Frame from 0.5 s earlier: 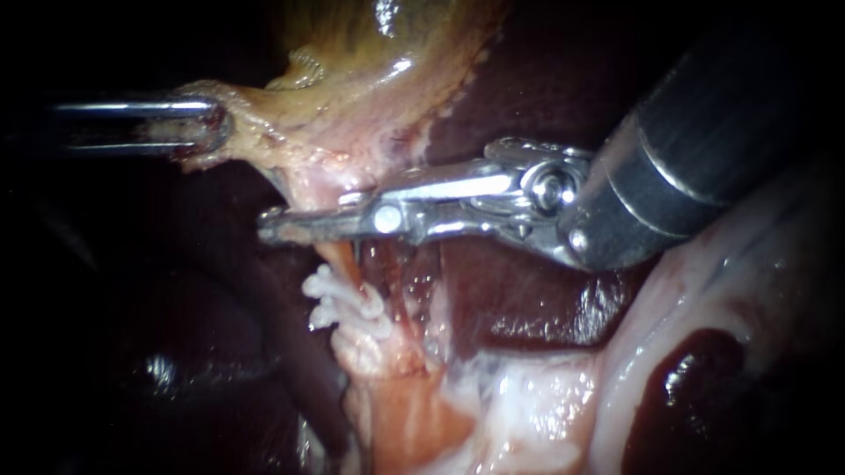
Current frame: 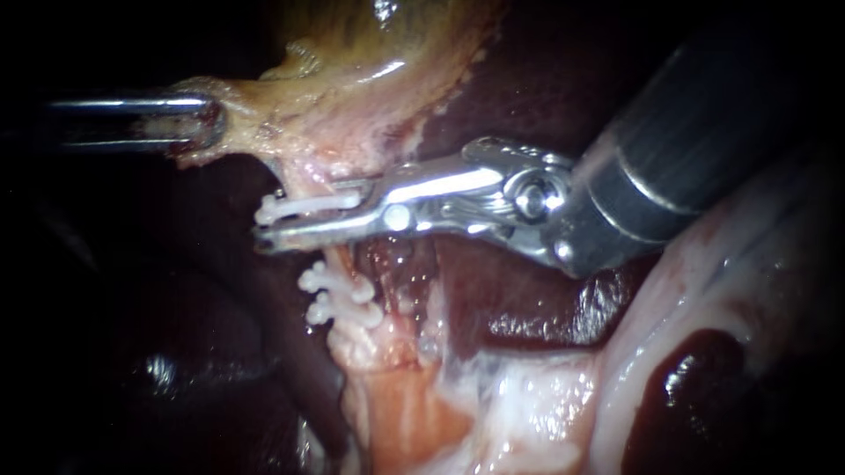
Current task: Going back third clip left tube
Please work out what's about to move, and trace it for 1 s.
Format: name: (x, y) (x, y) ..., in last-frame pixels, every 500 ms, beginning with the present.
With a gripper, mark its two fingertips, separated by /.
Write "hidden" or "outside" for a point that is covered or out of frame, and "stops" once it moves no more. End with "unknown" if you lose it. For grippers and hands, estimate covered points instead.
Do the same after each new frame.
right gripper: (267, 206)/(257, 243) (434, 217)/(434, 299) (516, 220)/(517, 311)

